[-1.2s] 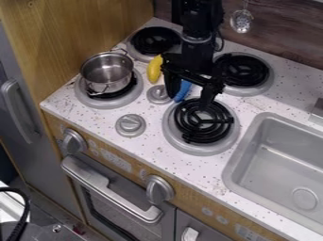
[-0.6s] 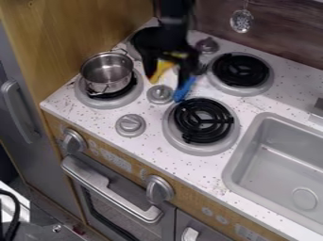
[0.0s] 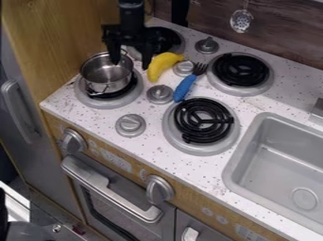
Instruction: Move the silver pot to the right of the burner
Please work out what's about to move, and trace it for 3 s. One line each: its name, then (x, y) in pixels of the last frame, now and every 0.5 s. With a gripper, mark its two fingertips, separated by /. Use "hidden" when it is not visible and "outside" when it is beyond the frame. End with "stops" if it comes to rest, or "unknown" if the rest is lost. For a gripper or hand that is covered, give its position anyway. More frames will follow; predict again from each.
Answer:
silver pot: (107, 73) (111, 75) (133, 87) (155, 100) (177, 112) (188, 116) (198, 121)
black gripper: (115, 64)/(145, 69) (118, 83)/(144, 87) (146, 98)/(165, 102) (173, 113)/(185, 117) (201, 128)/(206, 133) (211, 133)/(216, 138) (221, 137)/(227, 142)

